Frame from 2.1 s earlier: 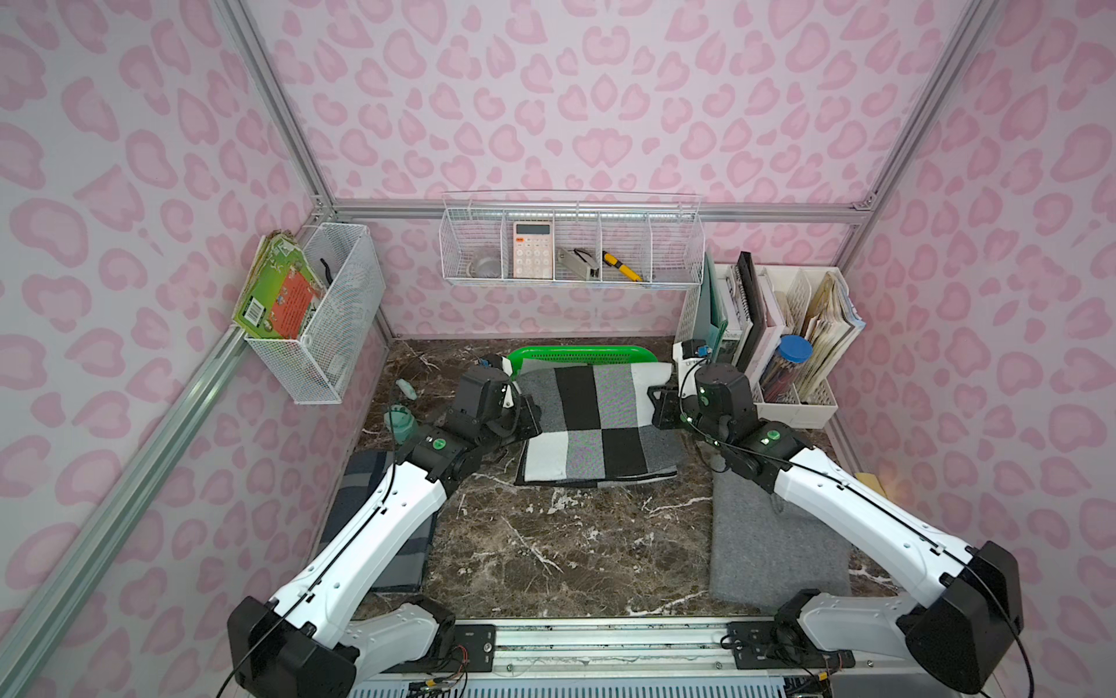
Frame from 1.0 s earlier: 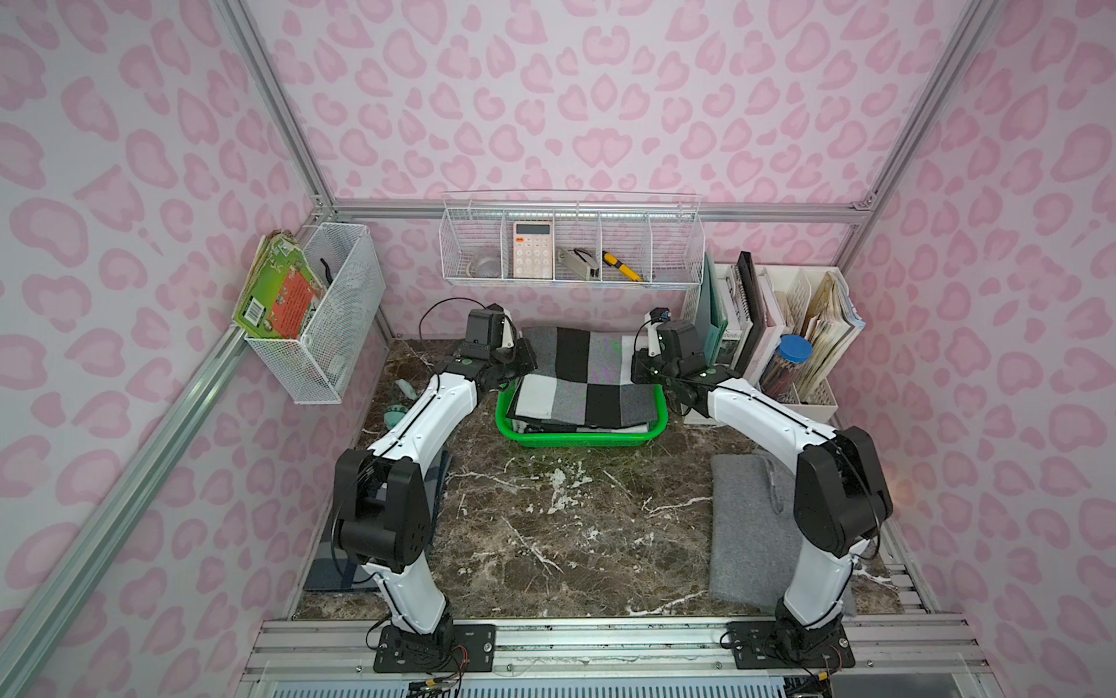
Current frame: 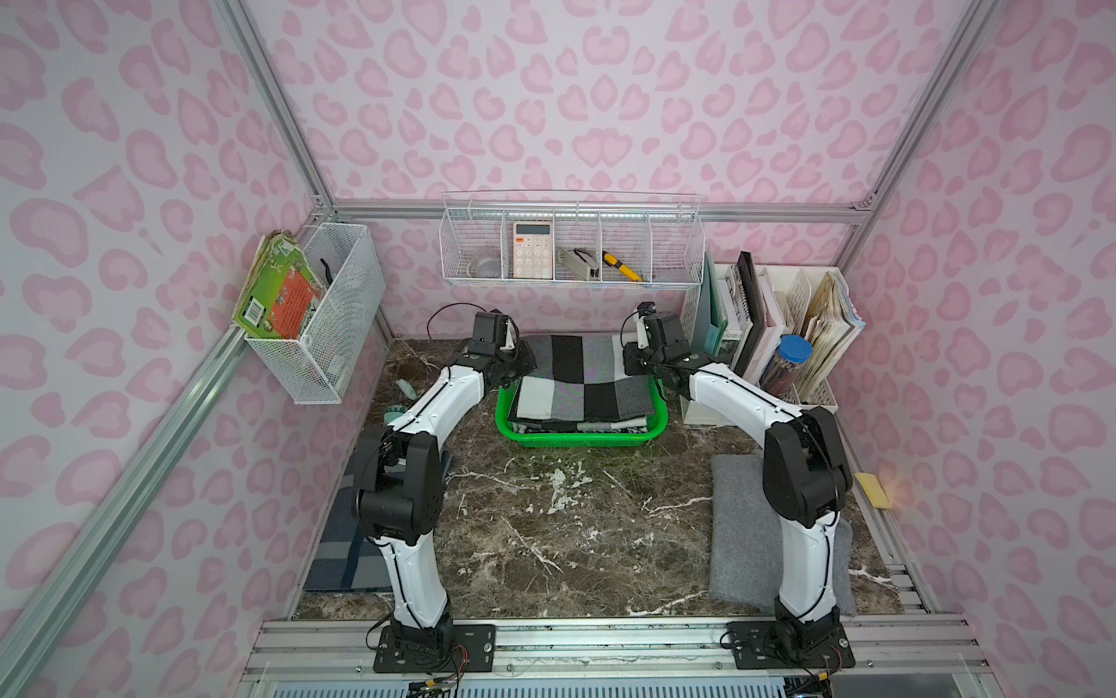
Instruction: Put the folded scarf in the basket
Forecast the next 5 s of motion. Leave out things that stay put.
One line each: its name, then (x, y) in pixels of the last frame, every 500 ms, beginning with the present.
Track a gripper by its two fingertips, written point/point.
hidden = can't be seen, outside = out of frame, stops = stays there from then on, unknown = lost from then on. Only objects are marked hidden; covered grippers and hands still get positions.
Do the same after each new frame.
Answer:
plain grey scarf: (778, 530) (778, 530) (778, 530) (778, 530) (778, 530) (751, 530) (706, 529) (661, 529) stops
robot's left gripper: (526, 361)/(534, 358) (525, 349)/(546, 337) (584, 422)/(607, 416) (668, 512)/(694, 512) (706, 551)/(730, 548) (719, 562)/(723, 561) (652, 524)/(654, 524) (546, 536)/(579, 523) (564, 563)/(595, 546) (572, 573)/(602, 555) (577, 576)/(603, 559)
robot's right gripper: (625, 351)/(637, 350) (620, 345)/(644, 342) (677, 404)/(705, 403) (730, 443)/(759, 450) (742, 456)/(770, 466) (742, 459)/(769, 469) (729, 461)/(757, 470) (684, 477)/(713, 477) (669, 490)/(684, 486) (726, 471)/(750, 476) (726, 453)/(754, 463)

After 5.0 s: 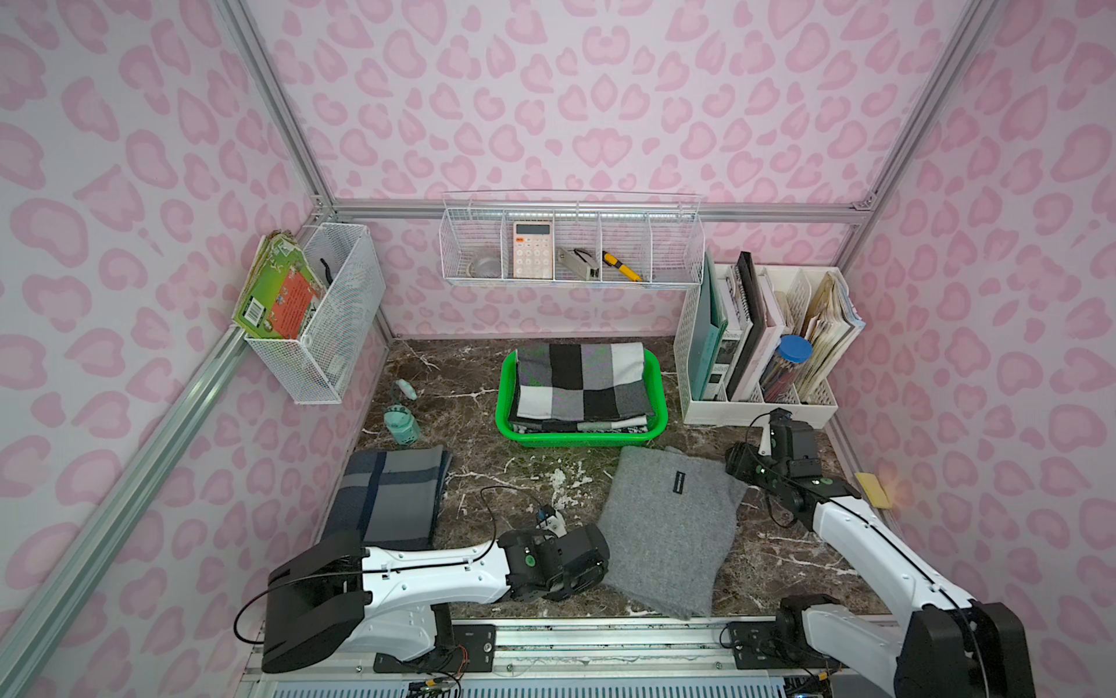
plain grey scarf: (668, 529) (666, 529) (661, 529) (626, 527) (614, 527) (616, 529) stops
robot's left gripper: (577, 576)/(603, 559) (582, 573)/(603, 560) (581, 549)/(583, 547) (510, 509)/(529, 490) (512, 543)/(536, 521) (534, 534)/(557, 515) (529, 507)/(551, 488) (520, 531)/(548, 509) (523, 544)/(554, 523) (528, 550)/(557, 528) (534, 550)/(557, 533)
robot's right gripper: (726, 453)/(754, 463) (720, 463)/(746, 472) (709, 486)/(714, 487) (666, 525)/(687, 526) (691, 500)/(721, 508) (692, 516)/(693, 516) (688, 551)/(690, 551) (696, 507)/(726, 517) (678, 495)/(708, 505) (657, 508)/(689, 515) (654, 503)/(679, 509)

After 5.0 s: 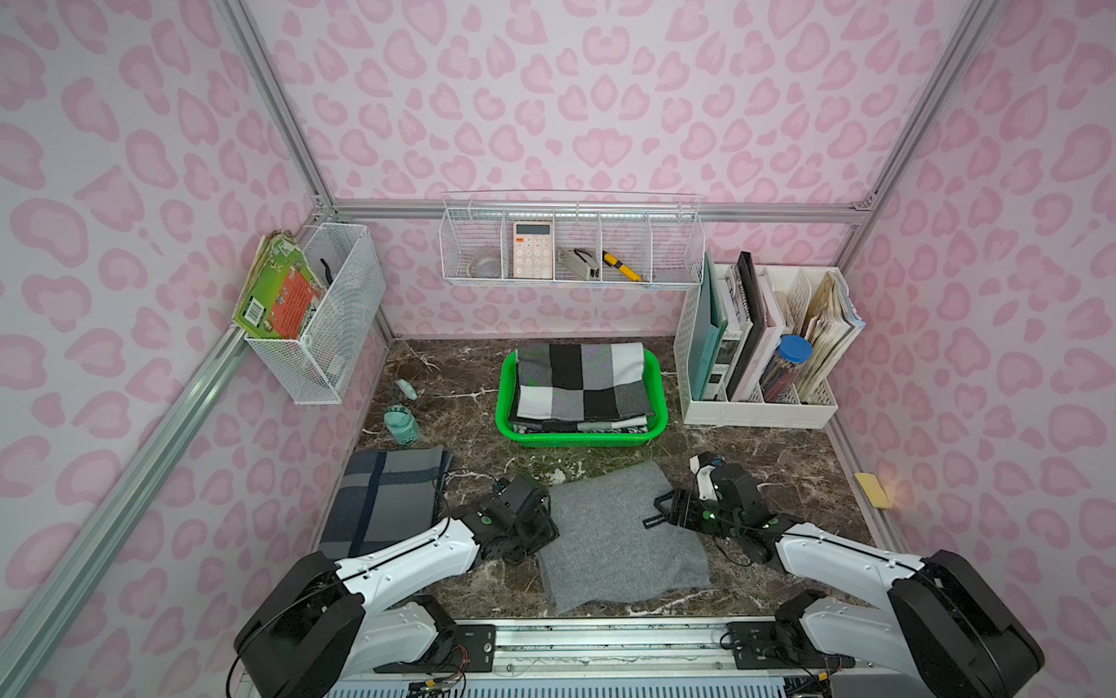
plain grey scarf: (617, 536) (621, 535) (617, 521) (615, 483) (600, 434) (588, 387) (587, 364) (583, 381) stops
robot's left gripper: (534, 550)/(557, 534) (557, 530)/(559, 529) (552, 508)/(554, 507) (547, 463)/(549, 462) (535, 399)/(537, 399) (530, 357)/(532, 356) (533, 341)/(534, 340) (529, 365)/(530, 364) (519, 365)/(537, 352) (521, 402)/(542, 390) (450, 506)/(482, 489)
robot's right gripper: (655, 503)/(678, 510) (664, 511)/(666, 511) (675, 495)/(676, 495) (674, 455)/(676, 455) (646, 395)/(648, 395) (643, 355)/(646, 355) (636, 343)/(639, 343) (629, 376)/(634, 377) (621, 368)/(648, 370) (628, 402)/(659, 400) (685, 451)/(720, 450)

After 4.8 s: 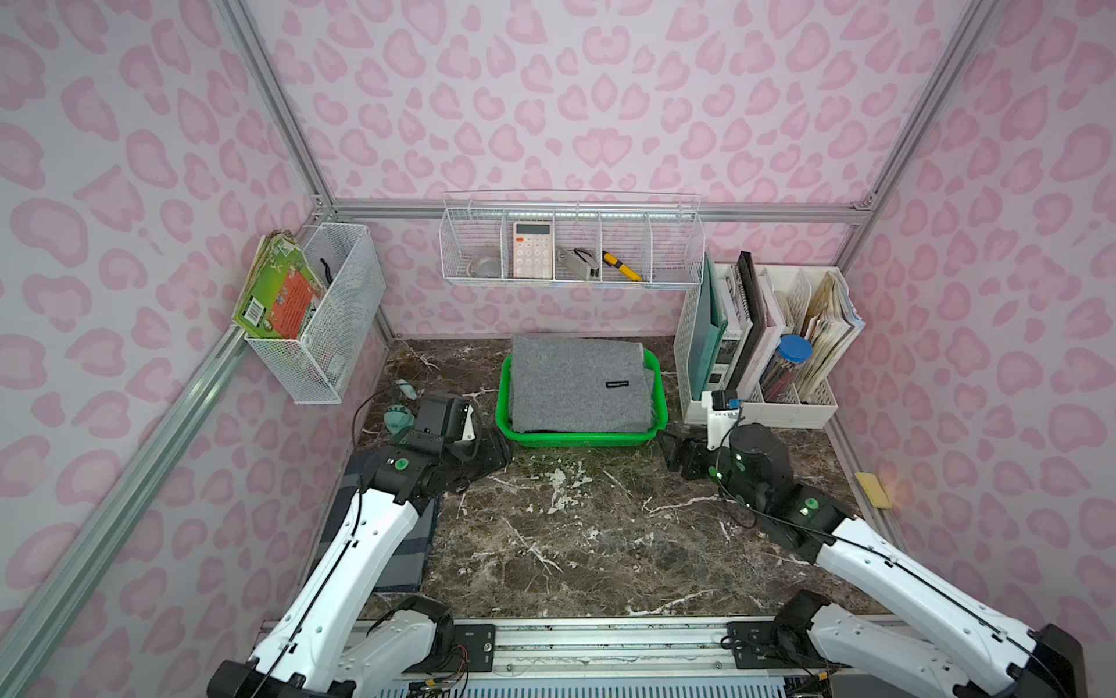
navy and grey plaid scarf: (378, 518) (378, 518) (378, 518) (378, 518) (378, 518) (419, 527) (475, 535) (500, 537) (500, 537) (526, 534) (576, 534)
robot's left gripper: (488, 460)/(514, 447) (420, 518)/(457, 494) (423, 501)/(452, 479) (424, 499)/(445, 481) (434, 500)/(435, 500) (462, 516)/(464, 513) (511, 537)/(514, 535) (535, 532)/(568, 516) (484, 539)/(517, 519) (477, 544)/(510, 522) (497, 543)/(530, 522)
robot's right gripper: (659, 432)/(689, 430) (710, 461)/(747, 463) (700, 480)/(733, 480) (700, 482)/(731, 481) (696, 484)/(727, 483) (697, 483)/(727, 482) (690, 474)/(722, 475) (632, 492)/(665, 485) (570, 492)/(598, 484) (576, 507)/(578, 507) (655, 529)/(682, 530)

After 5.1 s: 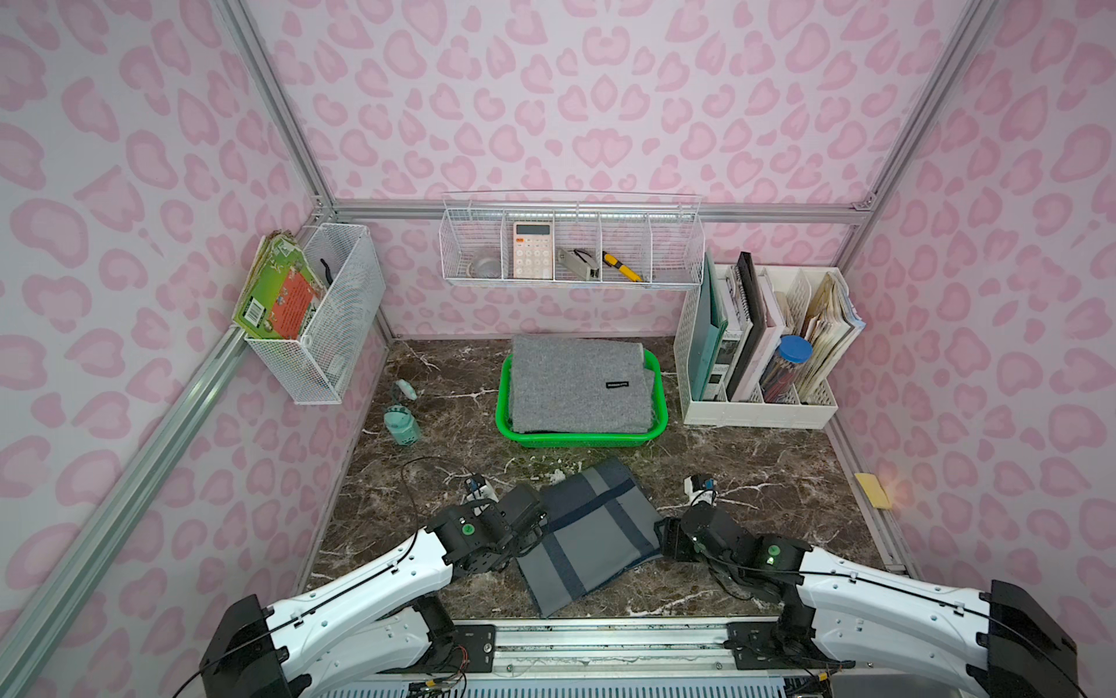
navy and grey plaid scarf: (584, 534) (584, 534) (585, 535) (589, 538) (592, 547) (595, 551) (595, 551) (595, 551) (598, 551) (604, 535) (597, 478)
robot's left gripper: (499, 543)/(531, 523) (493, 551)/(525, 531) (489, 552)/(520, 531) (493, 558)/(523, 536) (491, 560)/(520, 537) (494, 564)/(525, 541) (497, 555)/(528, 532) (515, 545)/(543, 527) (538, 534)/(545, 529) (546, 527)/(549, 525) (540, 458)/(543, 457)
robot's right gripper: (655, 525)/(685, 527) (632, 509)/(654, 506) (659, 547)/(671, 546) (653, 518)/(681, 520) (646, 537)/(650, 537) (656, 554)/(683, 555) (667, 507)/(695, 513) (648, 518)/(676, 521) (638, 518)/(650, 519) (649, 507)/(651, 507) (655, 455)/(657, 454)

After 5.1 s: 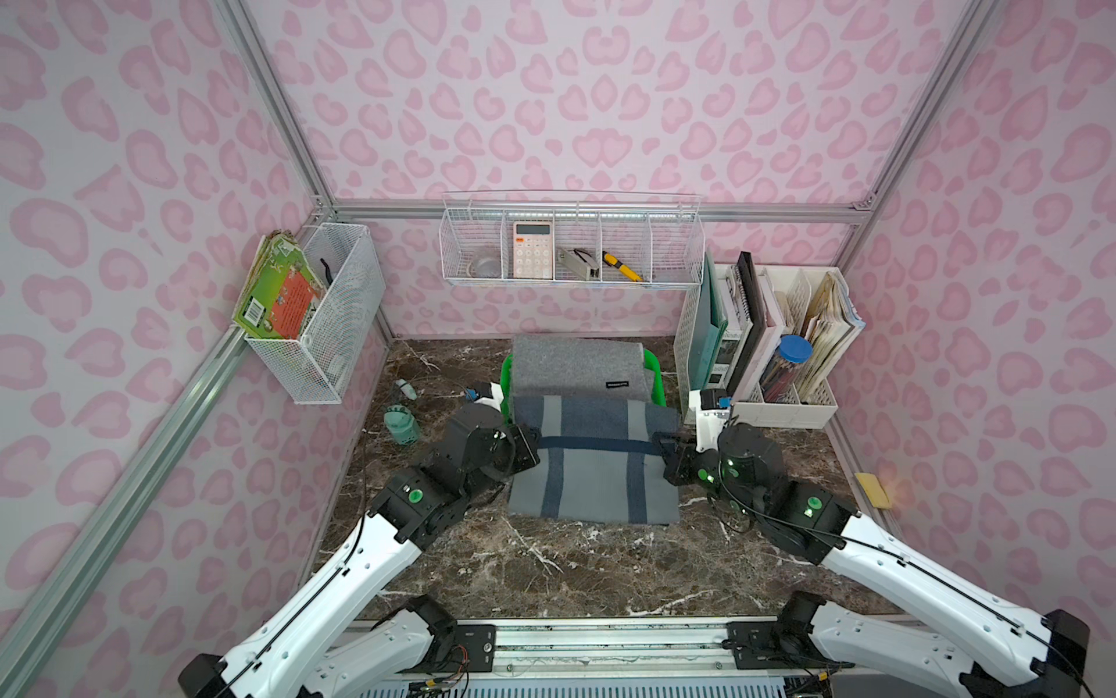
navy and grey plaid scarf: (595, 459) (586, 389) stops
robot's left gripper: (536, 433)/(539, 432) (524, 369)/(526, 367) (527, 357)/(530, 355) (511, 359)/(544, 337) (477, 412)/(519, 400) (423, 460)/(475, 450) (420, 455)/(468, 444) (411, 459)/(454, 443) (420, 447)/(462, 436) (416, 439)/(458, 429) (422, 436)/(463, 427)
robot's right gripper: (655, 435)/(658, 435) (644, 364)/(646, 364) (635, 347)/(638, 347) (628, 347)/(657, 345) (688, 390)/(725, 389) (742, 433)/(793, 437) (740, 431)/(790, 438) (738, 440)/(786, 446) (741, 429)/(787, 435) stops

